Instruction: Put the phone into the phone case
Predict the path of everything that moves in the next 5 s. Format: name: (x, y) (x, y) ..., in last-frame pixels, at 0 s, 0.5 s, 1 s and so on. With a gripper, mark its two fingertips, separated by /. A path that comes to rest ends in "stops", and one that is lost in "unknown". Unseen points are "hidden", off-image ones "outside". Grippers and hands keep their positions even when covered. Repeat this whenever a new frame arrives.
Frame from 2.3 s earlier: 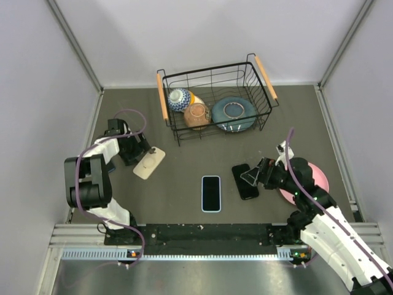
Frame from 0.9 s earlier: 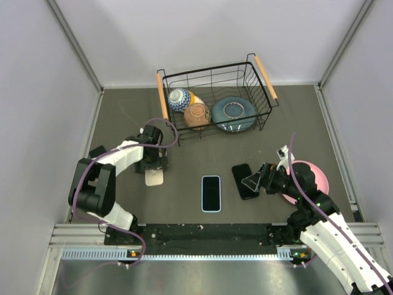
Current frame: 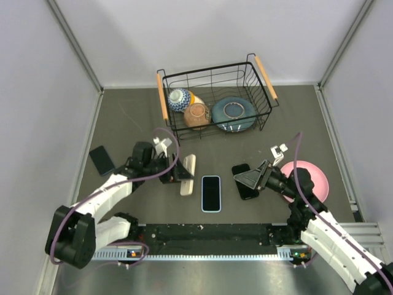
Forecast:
beige phone case: (188, 175) (200, 180) (201, 181) (206, 178) (220, 178) (224, 179) (228, 181) (231, 180) (235, 177) (237, 173) (238, 172)
robot's left gripper: (184, 180)/(193, 177) (198, 184)/(202, 184) (198, 185)/(203, 184) (185, 172)/(198, 170) (114, 165)/(129, 150) (95, 168)/(110, 154) (95, 170)/(110, 157) (99, 171)/(114, 159) (96, 174)/(112, 162) (95, 175)/(111, 164) (100, 174)/(113, 164)
robot's right gripper: (234, 176)/(237, 177) (206, 175)/(209, 175) (202, 173)/(202, 173) (208, 171)/(208, 171) (221, 172)/(221, 172) (225, 173)/(225, 173) (227, 175)/(227, 175) (230, 175)/(230, 175) (235, 171)/(235, 171) (236, 170)/(236, 170) (237, 169)/(237, 169)

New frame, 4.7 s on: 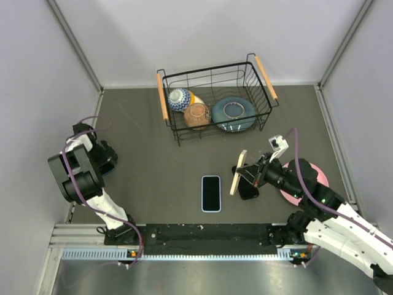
beige phone case: (238, 173) (238, 172) (237, 173) (220, 185) (189, 192) (176, 190) stops
dark blue phone: (102, 160) (103, 160) (122, 162) (141, 164) (151, 167) (155, 167) (157, 168) (158, 168) stops
robot's left gripper: (99, 175)/(115, 163) (101, 174)/(113, 164) (120, 173)/(132, 164) (140, 178)/(153, 170) (146, 179)/(157, 170) (147, 178)/(158, 169) (150, 179)/(161, 170) stops
robot's right gripper: (237, 169)/(237, 169) (237, 169)/(237, 169) (236, 169)/(236, 169) (218, 177)/(218, 177) (184, 185)/(184, 185) (174, 181)/(180, 181) (173, 179)/(180, 172) (178, 176)/(178, 161) (169, 168)/(168, 155) (166, 168)/(164, 158) (163, 165)/(163, 164)

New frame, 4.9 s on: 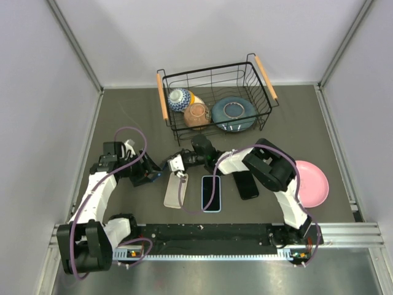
dark blue phone: (161, 168) (158, 160) (158, 158) (160, 160) (161, 162) (162, 163) (163, 164) (171, 167) (186, 169) (196, 179) (198, 181)
robot's left gripper: (152, 179)/(162, 171) (144, 162)/(157, 153) (143, 163)/(152, 150) (142, 169)/(148, 153) (150, 169)/(153, 158) (153, 172)/(155, 164) (155, 165)/(155, 165) (159, 169)/(159, 169) (173, 167)/(173, 167) (181, 175)/(181, 175) (183, 176)/(183, 176)
robot's right gripper: (163, 166)/(162, 164) (165, 159)/(164, 159) (168, 161)/(168, 161) (171, 161)/(171, 161) (171, 164)/(171, 163) (170, 166)/(170, 166) (169, 168)/(171, 163) (178, 178)/(186, 160) (203, 164)/(211, 150) (201, 176)/(204, 170) (197, 176)/(198, 172)

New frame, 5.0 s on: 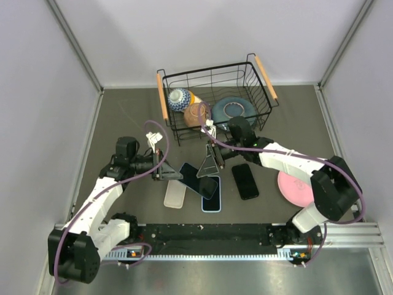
dark blue phone: (198, 181) (197, 186) (203, 182) (210, 178) (214, 176) (211, 179) (200, 184) (189, 185) (185, 187) (183, 188) (182, 189)
robot's left gripper: (183, 176)/(183, 176) (180, 175)/(185, 172) (161, 172)/(172, 168) (165, 186)/(173, 184) (172, 187)/(172, 187) (170, 185)/(175, 182) (169, 188)/(169, 188) stops
robot's right gripper: (197, 176)/(198, 173) (199, 177)/(199, 177) (208, 172)/(208, 172) (216, 168)/(216, 168) (219, 170)/(219, 170) (218, 172)/(218, 172) (202, 179)/(202, 179) (193, 179)/(193, 179) (189, 182)/(189, 182) (186, 183)/(186, 183) (185, 182)/(188, 183)

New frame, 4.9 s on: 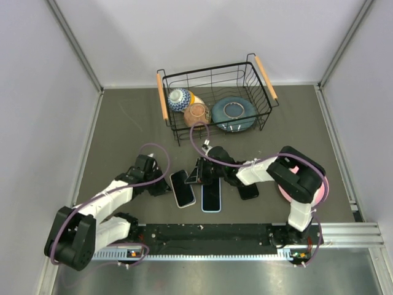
beige phone case: (183, 189) (183, 189) (183, 189) (183, 189) (183, 189) (182, 189) (182, 189) (182, 189) (182, 189) (183, 181) (184, 174)
dark blue phone: (182, 189) (183, 189) (183, 189) (183, 189) (183, 189) (182, 189) (182, 189) (182, 189) (182, 189) (183, 181) (184, 174)
robot's left gripper: (171, 190)/(171, 190) (169, 183)/(172, 182) (169, 186)/(175, 183) (173, 188)/(178, 185) (173, 188)/(177, 186) (174, 188)/(177, 186) (173, 189)/(177, 186) (173, 189)/(177, 187) (173, 189)/(177, 187) (168, 182)/(178, 177) (180, 178)/(185, 176)
robot's right gripper: (186, 182)/(188, 183) (184, 174)/(194, 174) (184, 181)/(195, 180) (181, 187)/(191, 186) (182, 184)/(190, 185) (182, 183)/(187, 184) (182, 184)/(185, 185) (185, 185)/(185, 185) (183, 186)/(185, 186) (188, 179)/(188, 179) (189, 172)/(189, 172)

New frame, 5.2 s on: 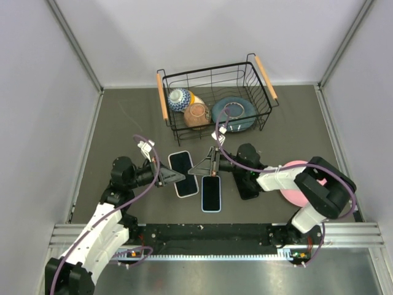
beige phone case: (184, 174) (184, 174) (184, 173) (184, 173) (185, 179) (187, 184) (187, 187) (188, 185) (188, 183) (188, 180) (189, 178)
dark blue phone: (184, 174) (184, 174) (184, 173) (184, 173) (185, 179) (187, 184) (187, 187) (188, 185) (188, 183) (188, 180) (189, 178)
robot's left gripper: (184, 176)/(184, 176) (184, 176)/(185, 175) (184, 174)/(185, 174) (183, 174)/(184, 174) (185, 180)/(185, 180) (188, 186)/(188, 186) (188, 189)/(188, 190) (188, 188)/(188, 188) (188, 185)/(188, 185) (188, 177)/(188, 177) (188, 180)/(189, 179)
robot's right gripper: (188, 172)/(188, 172) (194, 182)/(195, 182) (192, 186)/(193, 187) (194, 188)/(194, 188) (196, 180)/(200, 177) (196, 171)/(201, 166) (191, 169)/(195, 166) (193, 165)/(193, 165) (193, 163)/(195, 163) (195, 172)/(197, 171) (197, 177)/(197, 177)

